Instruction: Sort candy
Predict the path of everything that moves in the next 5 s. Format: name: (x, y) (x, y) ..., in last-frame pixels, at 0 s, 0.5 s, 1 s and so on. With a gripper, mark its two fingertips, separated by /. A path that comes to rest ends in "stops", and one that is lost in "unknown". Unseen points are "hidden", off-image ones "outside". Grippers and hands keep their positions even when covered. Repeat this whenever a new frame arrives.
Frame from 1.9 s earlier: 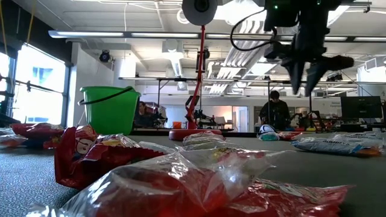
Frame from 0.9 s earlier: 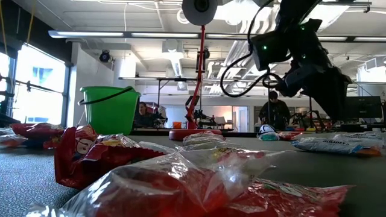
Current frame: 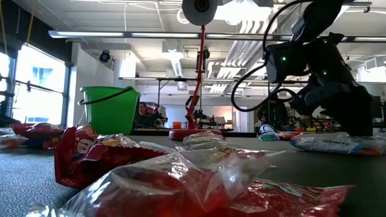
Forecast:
white Hershey's candy packet: (340, 139) (340, 139) (339, 139) (337, 139) (335, 139) (328, 128) (319, 113) (311, 98) (312, 96) (316, 96) (313, 114)
teal candy in clear wrapper: hidden hidden hidden hidden (345, 139) (340, 127) (333, 113) (326, 98) (331, 96) (338, 96) (339, 114)
white Hershey's candy packet: (362, 138) (359, 138) (358, 137) (358, 137) (357, 137) (356, 138) stops
black robot gripper: (356, 140)/(368, 140) (345, 131)/(352, 132) (338, 130)/(344, 131) (334, 134)/(341, 135) (330, 138)/(339, 139) (324, 126)/(333, 126) (318, 109)/(326, 109) (311, 93)/(319, 91) (312, 90)/(319, 89) (314, 90)/(320, 89) (313, 100)/(318, 100)

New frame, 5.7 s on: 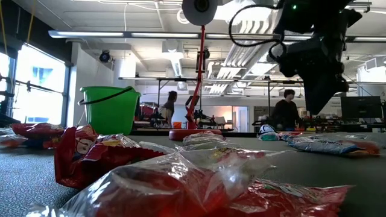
white Hershey's candy packet: (308, 139) (308, 140) (309, 140) (303, 104) (297, 68) (294, 46) hidden hidden hidden hidden hidden
black robot gripper: (311, 115)/(316, 115) (306, 128)/(313, 128) (302, 141)/(309, 142) (297, 106)/(304, 106) (293, 71)/(299, 70) (291, 49)/(296, 48) outside outside outside outside (343, 87)/(354, 91)

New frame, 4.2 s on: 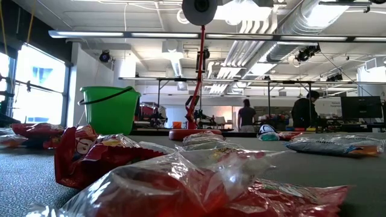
white Hershey's candy packet: (353, 138) (353, 138) (353, 138) (353, 138) (353, 138) (352, 138) (351, 138) (350, 139) (333, 124) (317, 110) (303, 99)
black robot gripper: outside (342, 73)/(352, 81) (344, 101)/(356, 101) (326, 120)/(335, 119) (333, 135)/(340, 136) (335, 137)/(342, 138) (337, 139)/(345, 140) (340, 142)/(347, 142) (326, 128)/(333, 128) (313, 115)/(319, 114) (302, 104)/(308, 102)

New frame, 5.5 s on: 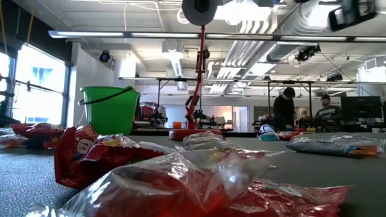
white Hershey's candy packet: (320, 147) (320, 147) (320, 147) (320, 147) (320, 147) (320, 147) (320, 147) (321, 147) (323, 139) (325, 123) (326, 113)
black robot gripper: outside outside outside outside outside outside (318, 117)/(328, 124) (316, 138)/(322, 143) (316, 143)/(319, 146) (317, 127)/(320, 131) (317, 118)/(320, 121)

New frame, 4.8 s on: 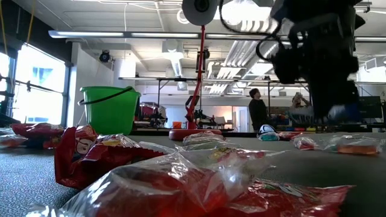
black robot gripper: (317, 118)/(320, 121) outside outside outside outside outside (342, 61)/(349, 63) (347, 87)/(355, 88) (347, 116)/(354, 118) (345, 127)/(351, 130) (349, 135)/(357, 137)

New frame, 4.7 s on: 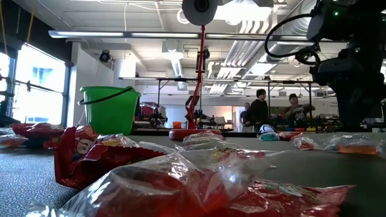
pink candy in clear wrapper: (352, 139) (352, 139) (350, 139) (337, 138) (258, 71) hidden hidden hidden hidden hidden hidden
black robot gripper: (345, 130)/(352, 132) (351, 139)/(361, 140) (350, 142)/(358, 142) (339, 139)/(344, 140) (260, 74)/(263, 75) outside outside outside outside outside outside

